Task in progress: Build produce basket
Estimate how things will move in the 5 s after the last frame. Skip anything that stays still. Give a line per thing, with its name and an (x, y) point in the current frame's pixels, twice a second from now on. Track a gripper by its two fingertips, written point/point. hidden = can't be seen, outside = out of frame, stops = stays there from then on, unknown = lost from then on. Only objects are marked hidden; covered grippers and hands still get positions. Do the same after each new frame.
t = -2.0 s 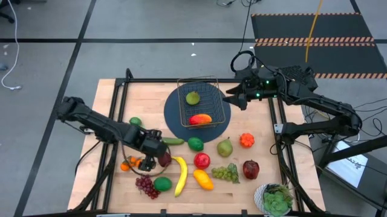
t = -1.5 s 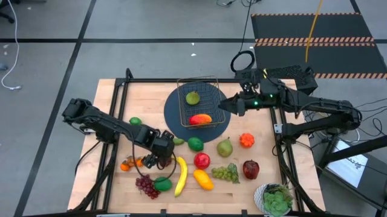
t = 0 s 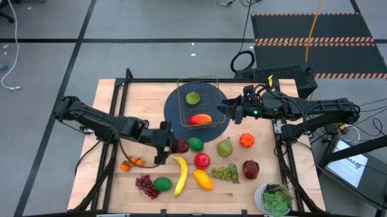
dark purple-red fruit: (180, 145) (190, 110) (193, 70) (199, 66) (210, 79) (210, 87) (207, 92) (204, 96) stops
robot's left gripper: (179, 140)/(177, 152) (190, 107)/(195, 117) (191, 69)/(196, 70) (198, 68)/(204, 69) (207, 83)/(215, 85) (205, 89)/(214, 91) (205, 86)/(216, 88) (196, 77)/(203, 81) (183, 96)/(186, 100) (184, 110)/(186, 114) (185, 112)/(186, 117)
robot's right gripper: (217, 106)/(222, 101) (221, 104)/(227, 96) (235, 94)/(240, 86) (238, 94)/(242, 86) (243, 95)/(246, 87) (247, 94)/(250, 86) (250, 95)/(253, 86) (243, 95)/(247, 90) (239, 102)/(245, 101) (241, 125)/(252, 123) (244, 138)/(259, 136)

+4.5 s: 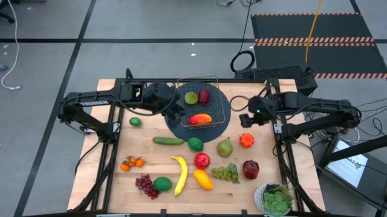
small orange pumpkin: (247, 140) (247, 140) (247, 140) (246, 141) (239, 140) (226, 131) (220, 117) (221, 109) (222, 102) stops
robot's left gripper: (184, 110)/(186, 114) (185, 112)/(186, 117) (184, 112)/(186, 116) (185, 111)/(187, 115) (184, 112)/(186, 117) (182, 113)/(184, 118) (182, 109)/(184, 113) (181, 105)/(184, 108) (180, 103)/(183, 105) stops
robot's right gripper: (241, 125)/(252, 123) (244, 138)/(259, 136) (241, 140)/(255, 138) (240, 141)/(253, 140) (231, 141)/(242, 142) (220, 130)/(226, 135) (218, 108)/(219, 110) (221, 104)/(221, 97) (221, 106)/(221, 93) (220, 106)/(222, 92) (221, 100)/(221, 95)

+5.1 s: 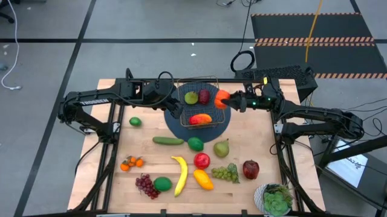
small orange pumpkin: (222, 99) (222, 99) (220, 94) (211, 88) (208, 95) (206, 102) (204, 107) stops
robot's left gripper: (180, 102)/(183, 105) (179, 103)/(182, 106) (162, 112)/(164, 116) (160, 112)/(162, 116) (158, 120)/(159, 124) (153, 120)/(155, 125) (153, 120)/(155, 125) (153, 124)/(154, 130) (152, 145)/(152, 157) (182, 159)/(182, 171) (202, 154)/(202, 168)
robot's right gripper: (221, 99)/(221, 96) (221, 96)/(221, 101) (225, 85)/(222, 91) (203, 83)/(208, 86) (196, 97)/(205, 98) (200, 104)/(210, 103) (200, 102)/(212, 100) (208, 96)/(216, 91) (221, 97)/(228, 88) (231, 105)/(236, 94) (237, 105)/(241, 94)

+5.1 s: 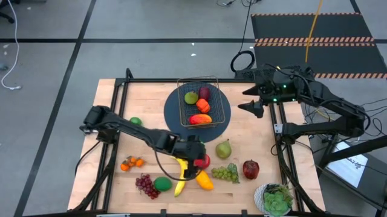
bright red pomegranate: (202, 160) (202, 160) (202, 160) (201, 161) (202, 162) (204, 163) (212, 159) (220, 152) (226, 144) (232, 137) (230, 131)
robot's left gripper: (205, 154)/(204, 169) (206, 151)/(201, 167) (205, 150)/(201, 166) (204, 151)/(199, 167) (204, 152)/(200, 168) (206, 157)/(202, 170) (212, 154)/(209, 167) (220, 136)/(222, 151) (223, 126)/(231, 133) (227, 130)/(235, 134) (226, 123)/(232, 134)

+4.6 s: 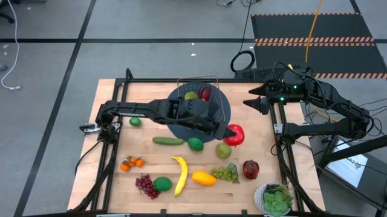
bright red pomegranate: (233, 135) (229, 130) (206, 105) (190, 102) (193, 105) (195, 108) stops
robot's left gripper: (227, 130)/(235, 134) (224, 121)/(229, 133) (202, 98)/(208, 109) (189, 95)/(193, 108) (189, 91)/(195, 103) (192, 89)/(202, 99) (194, 120)/(206, 130) (189, 145)/(203, 154) (190, 150)/(203, 162) (188, 155)/(200, 169) (189, 154)/(199, 170)
robot's right gripper: (243, 102)/(248, 92) (243, 101)/(248, 92) (242, 93)/(249, 88) (233, 83)/(240, 80) (227, 85)/(233, 82) (233, 101)/(238, 96) (248, 126)/(256, 121) (248, 147)/(257, 142) (250, 167)/(263, 161) (246, 171)/(260, 166) (245, 172)/(259, 166)

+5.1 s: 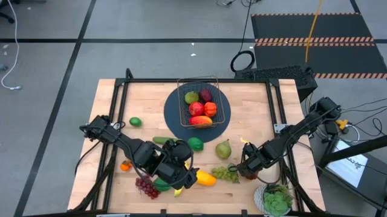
dark red apple: (251, 169) (247, 171) (235, 153) (229, 125) (225, 105) (225, 100) (225, 100) (226, 100) (226, 101) (225, 102) (218, 99)
robot's left gripper: (189, 153)/(199, 169) (182, 146)/(193, 162) (170, 135)/(181, 150) (182, 130)/(191, 146) (191, 123)/(196, 132) (202, 116)/(205, 121) (207, 113)/(208, 115) (217, 114)/(217, 114) (210, 108)/(211, 109) (198, 103)/(198, 103) (169, 99)/(169, 100)
robot's right gripper: (244, 172)/(258, 167) (242, 172)/(253, 168) (231, 152)/(240, 152) (224, 118)/(230, 120) (223, 107)/(228, 103) (224, 106)/(227, 94) (225, 108)/(227, 93) (226, 109)/(227, 93) (225, 108)/(228, 95) (224, 105)/(228, 99) (217, 100)/(220, 99)

